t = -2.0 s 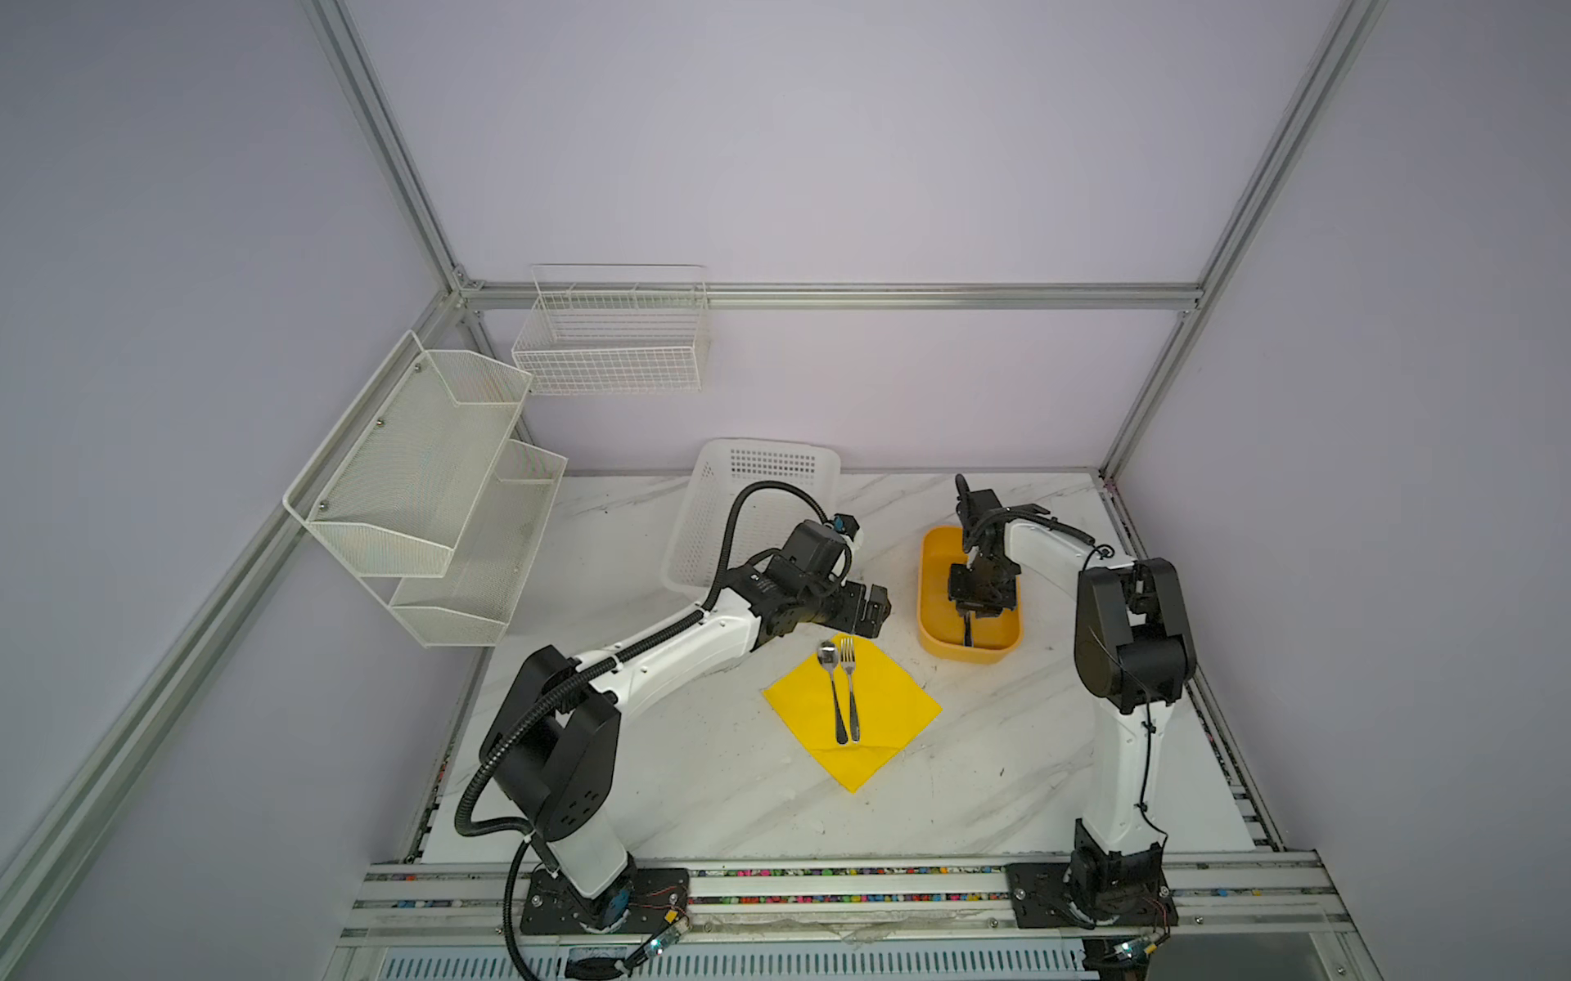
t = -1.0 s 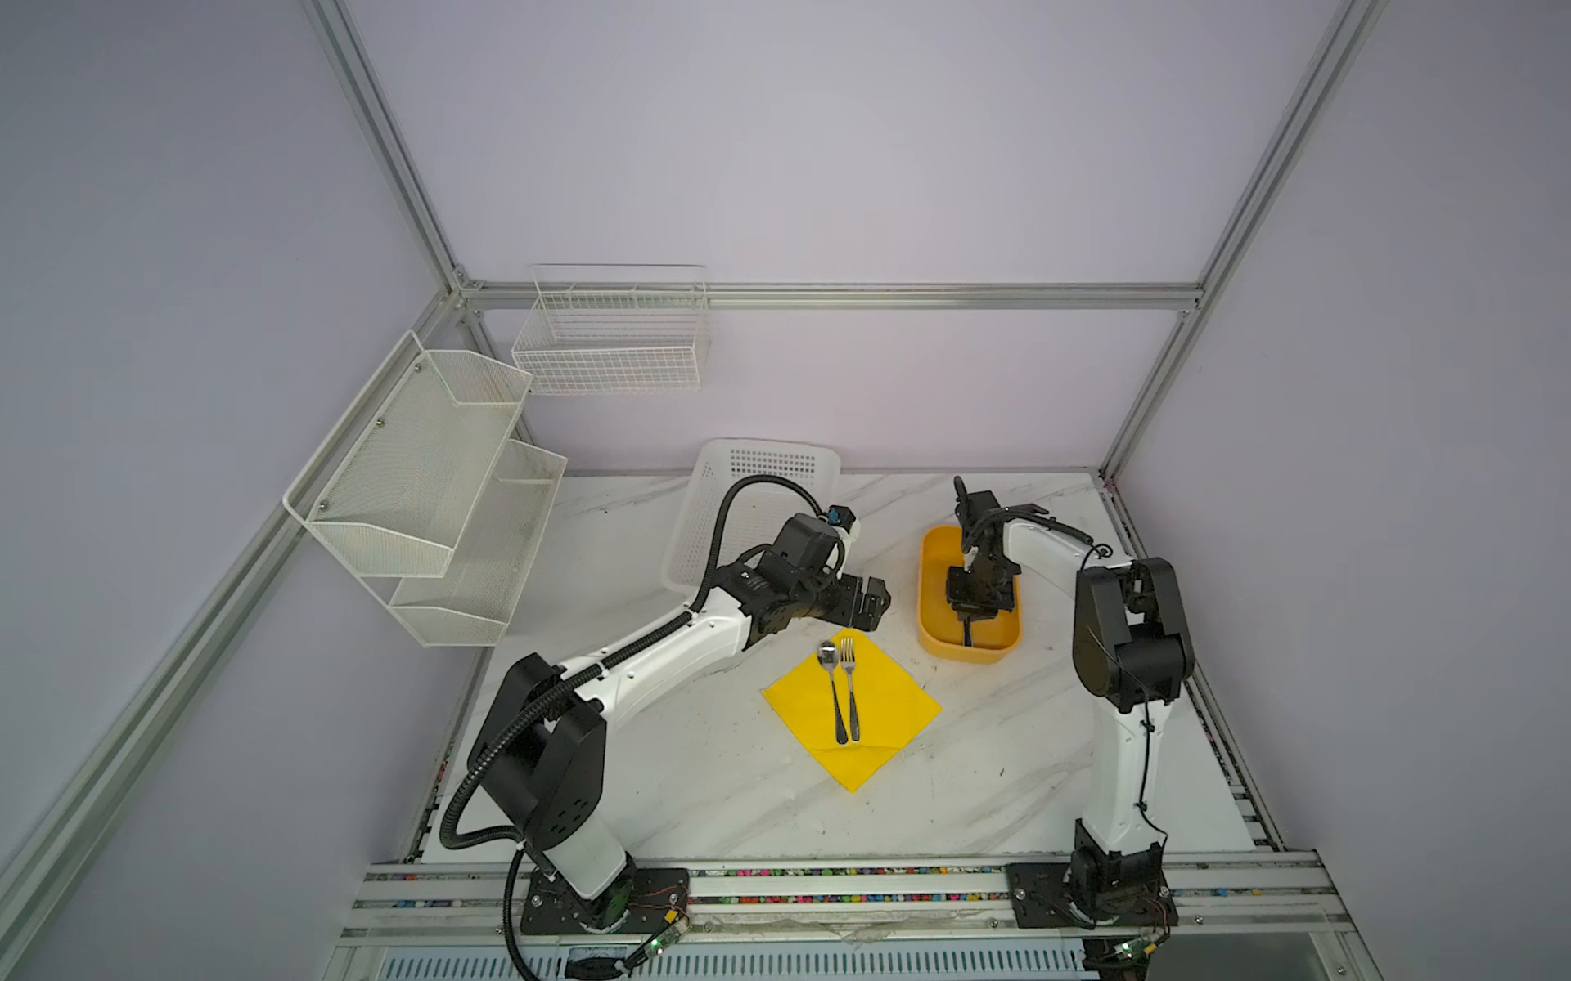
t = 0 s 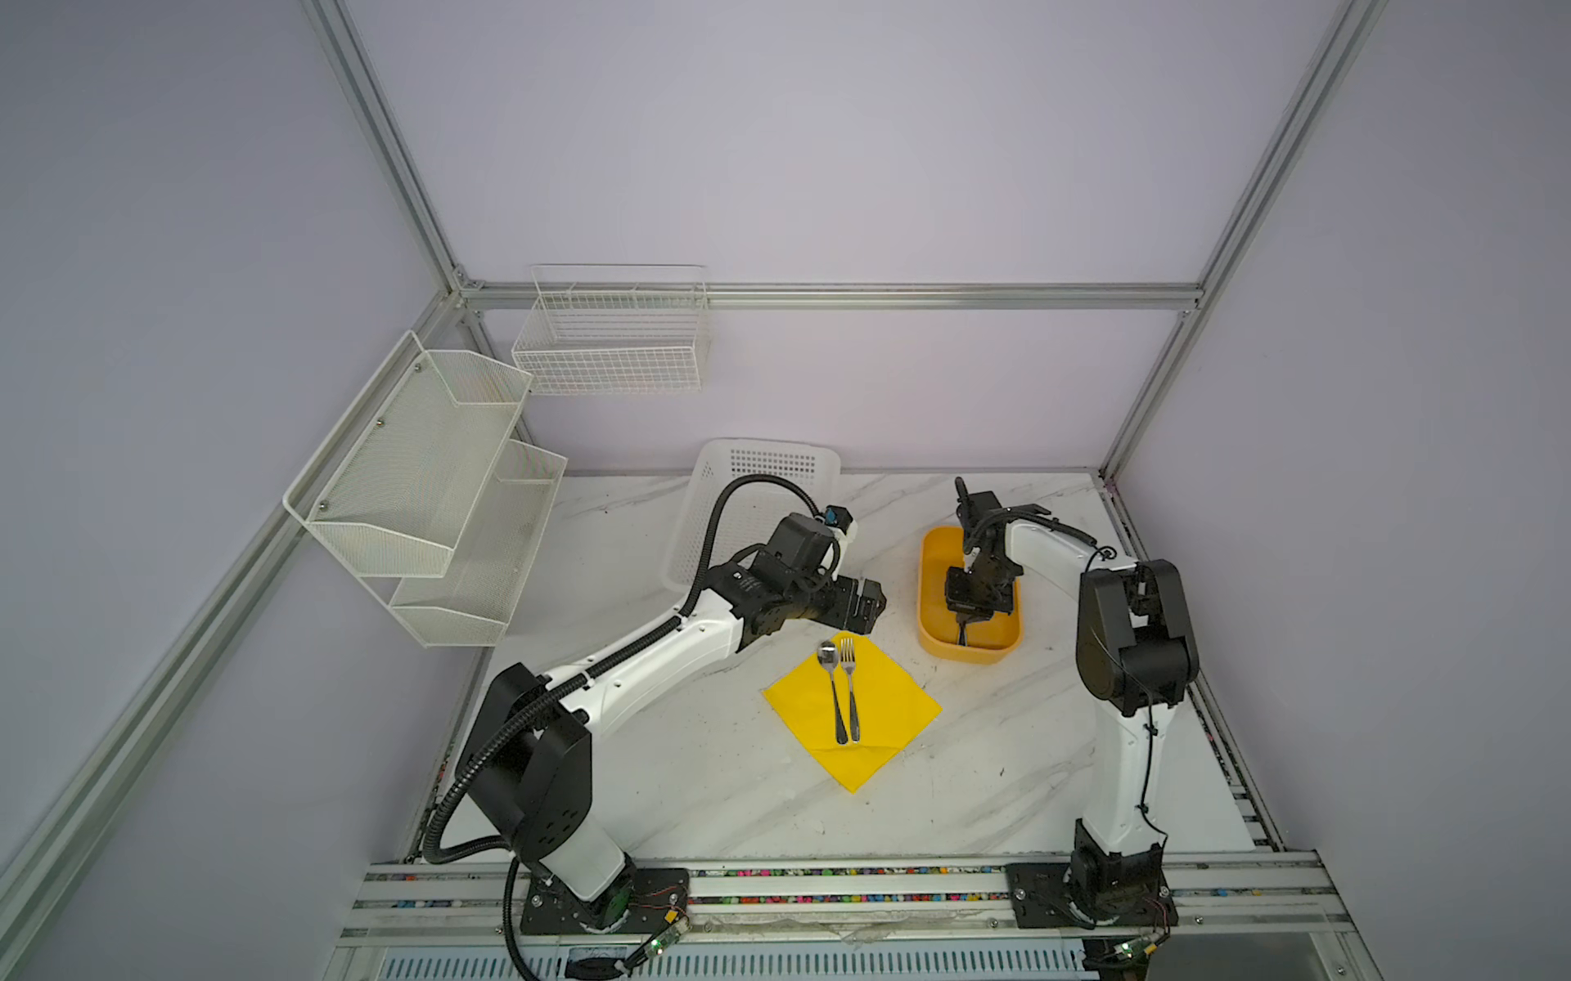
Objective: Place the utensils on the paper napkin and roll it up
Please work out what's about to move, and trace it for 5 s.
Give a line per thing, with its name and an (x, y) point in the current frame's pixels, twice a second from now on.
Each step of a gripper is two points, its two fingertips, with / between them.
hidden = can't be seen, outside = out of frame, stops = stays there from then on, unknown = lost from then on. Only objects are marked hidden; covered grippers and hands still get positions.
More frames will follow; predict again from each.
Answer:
metal table knife: (965, 603) (965, 598) (965, 595) (964, 598) (960, 598) (960, 598) (961, 596) (967, 585) (967, 570) (947, 580) (906, 642)
robot's left gripper: (828, 587)/(884, 603) (828, 586)/(884, 602) (828, 587)/(884, 603) (828, 588)/(884, 604) (828, 588)/(883, 604) (825, 586)/(881, 602) (825, 586)/(881, 602) (833, 587)/(887, 604) (835, 589)/(888, 605) (826, 591)/(881, 607) (795, 632)/(850, 645)
robot's right gripper: (957, 619)/(963, 620) (957, 609)/(963, 610) (957, 603)/(962, 604) (958, 608)/(964, 609) (955, 609)/(963, 610) (954, 614)/(962, 615) (958, 607)/(964, 608) (965, 599)/(971, 599) (961, 580)/(968, 581) (940, 590)/(947, 590) (899, 658)/(907, 658)

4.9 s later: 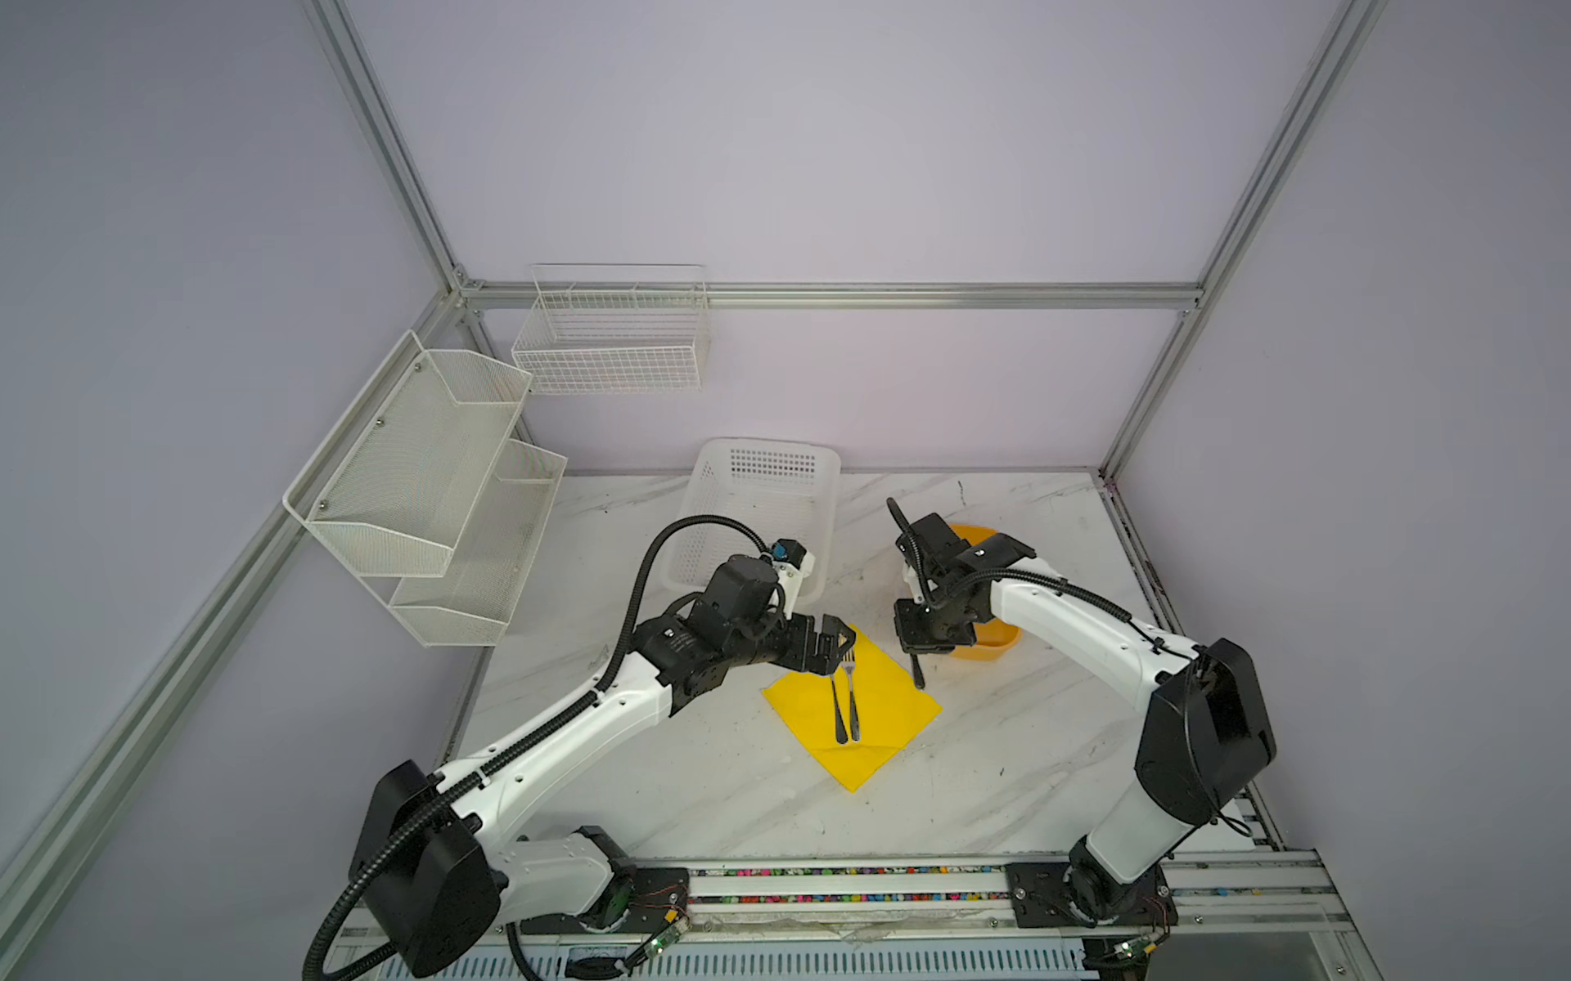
metal table knife: (911, 638) (876, 670) (874, 685) stops
robot's left gripper: (798, 625)/(854, 638) (784, 649)/(839, 660) (786, 650)/(841, 660) (786, 650)/(841, 660) (784, 649)/(840, 658) (784, 649)/(839, 658) (784, 652)/(840, 661) (784, 652)/(840, 660) (783, 652)/(839, 659) (791, 662)/(846, 663) (785, 678)/(839, 666)
robot's right gripper: (905, 648)/(912, 648) (871, 681)/(878, 681) (870, 697)/(877, 697) (867, 701)/(873, 701) (862, 698)/(870, 698) (861, 697)/(870, 698) (859, 701)/(869, 702) (860, 696)/(870, 697) (880, 666)/(892, 668) stops

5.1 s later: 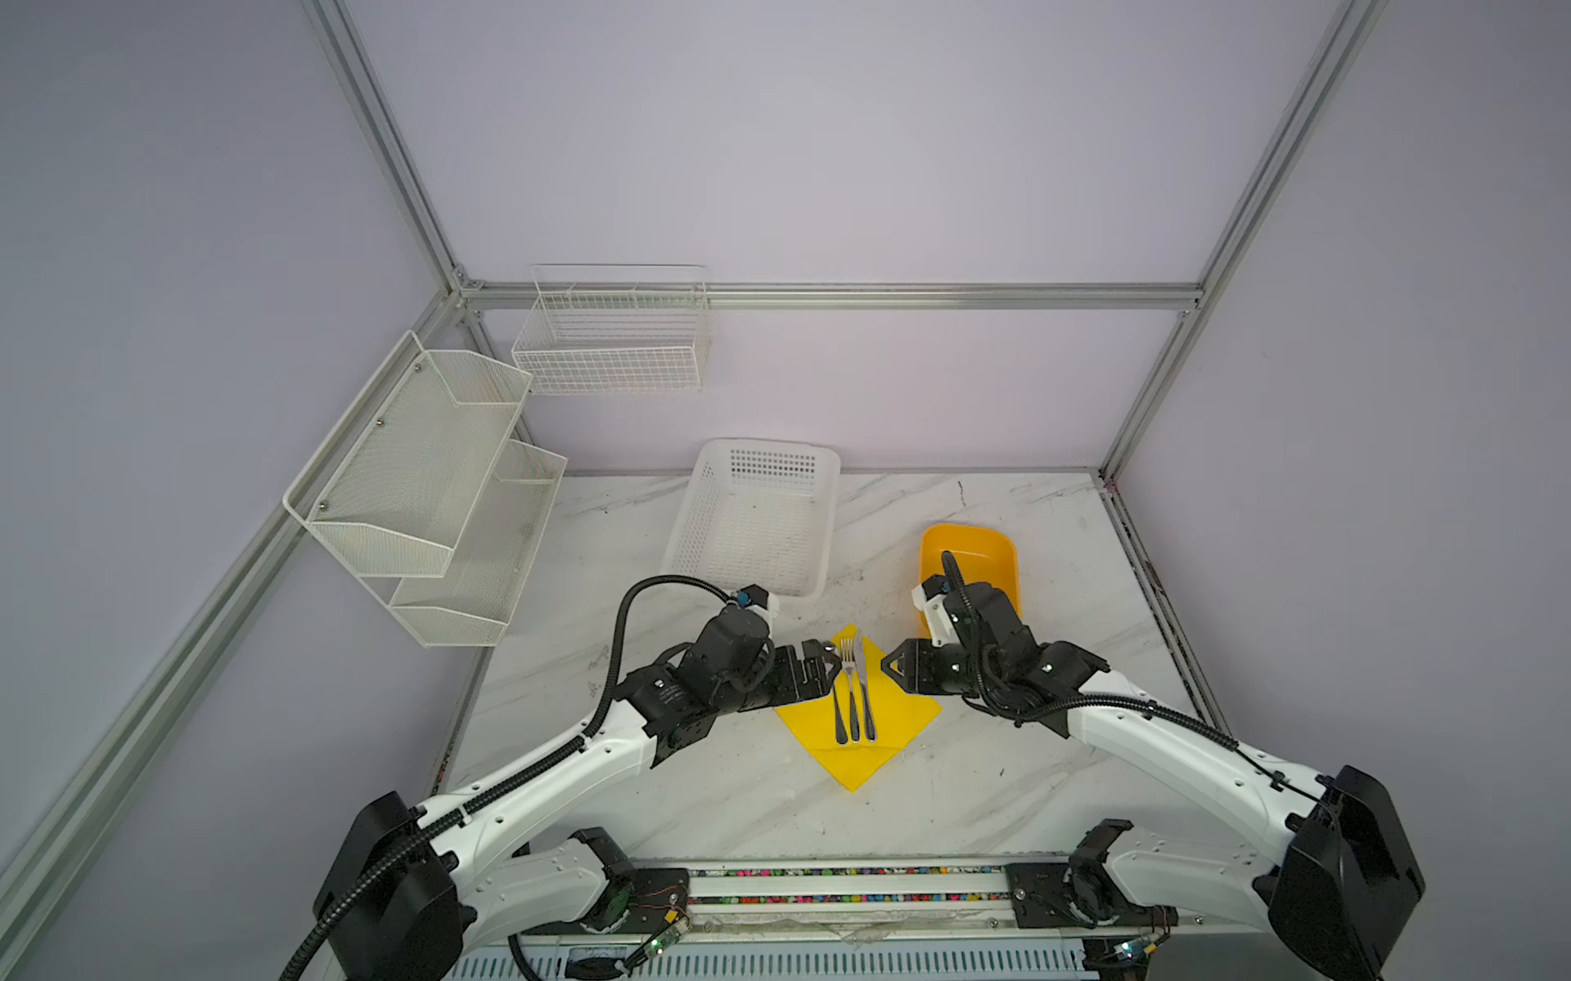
robot's left gripper: (786, 676)/(839, 664) (780, 667)/(832, 651) (791, 703)/(844, 686) (799, 744)/(855, 731) (797, 752)/(853, 740) (795, 749)/(850, 735) (775, 751)/(833, 740) (781, 751)/(826, 748) (823, 733)/(855, 731) (837, 726)/(849, 725) (836, 726)/(848, 725)
robot's right gripper: (881, 665)/(897, 666) (871, 659)/(888, 659) (872, 742)/(886, 745) (864, 776)/(881, 783) (865, 780)/(882, 790) (852, 776)/(870, 788) (826, 750)/(844, 759) (842, 722)/(861, 733) (852, 717)/(871, 728) (860, 719)/(879, 730) (877, 735)/(885, 737)

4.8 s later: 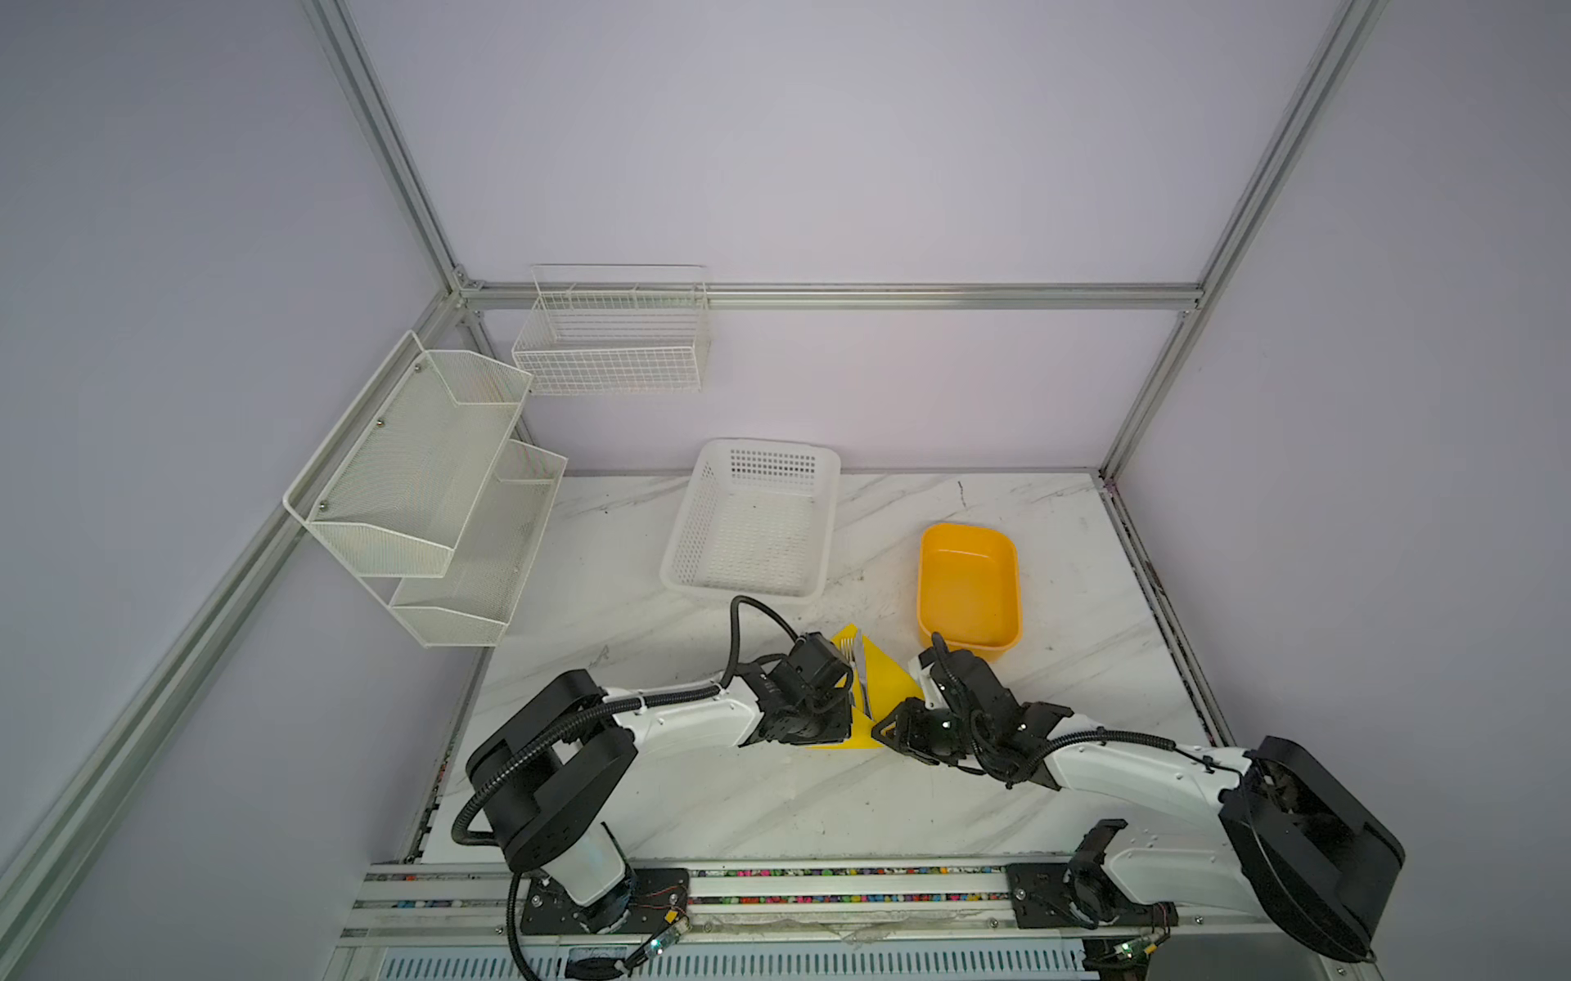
robot's left gripper: (835, 726)/(847, 725) (837, 727)/(850, 726) (839, 724)/(852, 723) (839, 724)/(853, 723) (841, 721)/(856, 719) (836, 712)/(846, 711) (829, 735)/(832, 734) (818, 737)/(824, 736) (810, 745)/(816, 744) (815, 721)/(822, 720) (844, 738)/(850, 738)
robot's right gripper: (873, 732)/(886, 738) (883, 733)/(886, 734) (900, 744)/(903, 745) (867, 738)/(872, 740) (853, 734)/(855, 735) (848, 722)/(850, 723) (849, 723)/(851, 724) (850, 724)/(851, 725) (848, 721)/(850, 722) (856, 714)/(857, 715) (867, 725)/(869, 725)

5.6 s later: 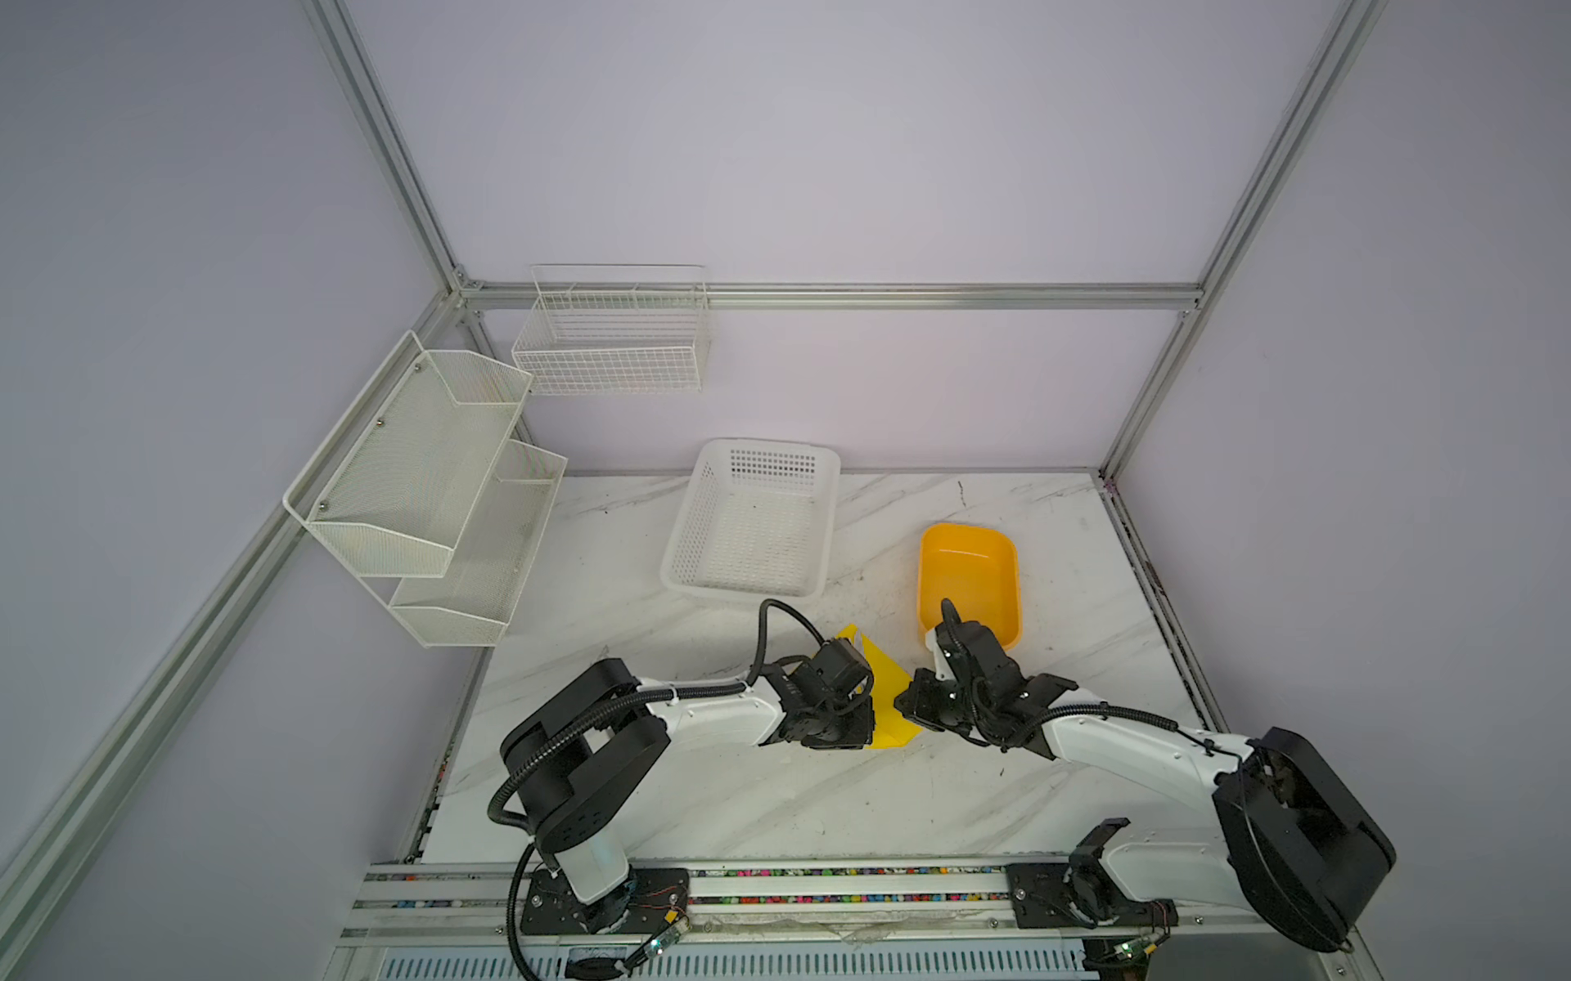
robot's right gripper: (896, 703)/(898, 703) (923, 705)/(935, 713) (918, 737)/(932, 750) (908, 736)/(920, 752) (903, 721)/(914, 738) (903, 710)/(914, 729) (906, 727)/(919, 747) (894, 721)/(906, 741) (898, 695)/(911, 716) (895, 679)/(908, 697) (887, 677)/(904, 691)

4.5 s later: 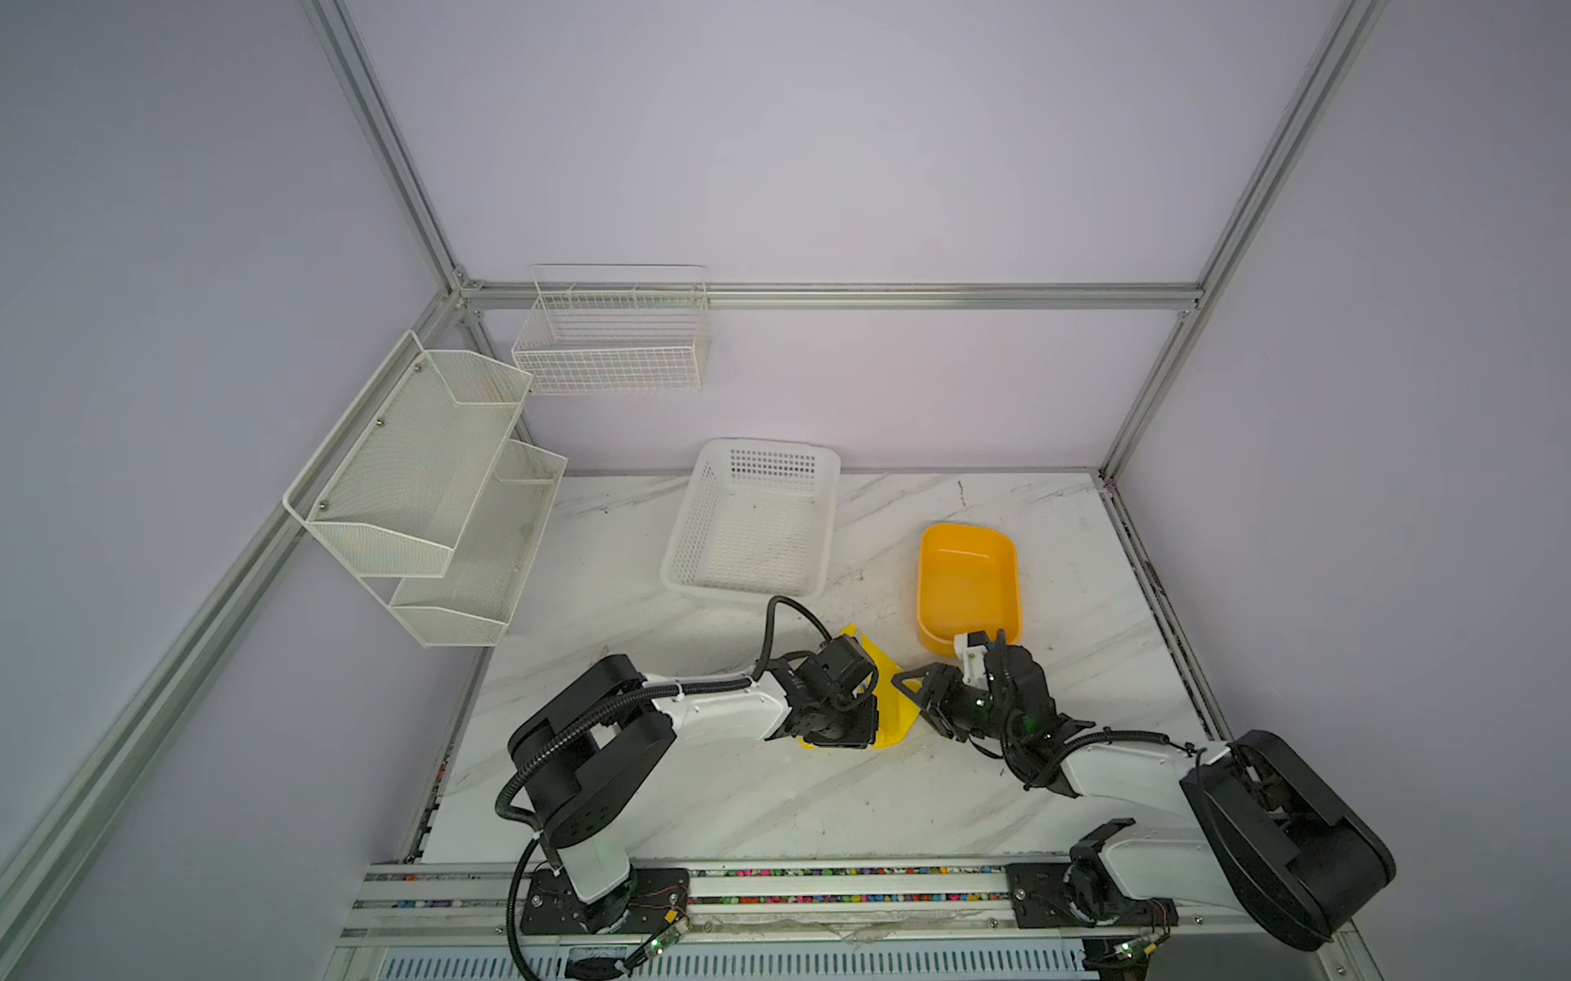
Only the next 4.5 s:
robot's left gripper: (865, 734)/(874, 734) (865, 734)/(874, 734) (864, 735)/(872, 735) (858, 738)/(865, 738) (857, 718)/(864, 718) (833, 686)/(866, 674) (834, 692)/(867, 677) (845, 693)/(859, 686) stops
robot's right gripper: (895, 679)/(908, 697) (887, 677)/(904, 691) (883, 692)/(896, 701) (883, 704)/(887, 707) (862, 705)/(870, 710) (849, 710)/(864, 716) (848, 709)/(863, 715) (849, 712)/(863, 717) (867, 694)/(882, 700) (874, 710)/(889, 717)

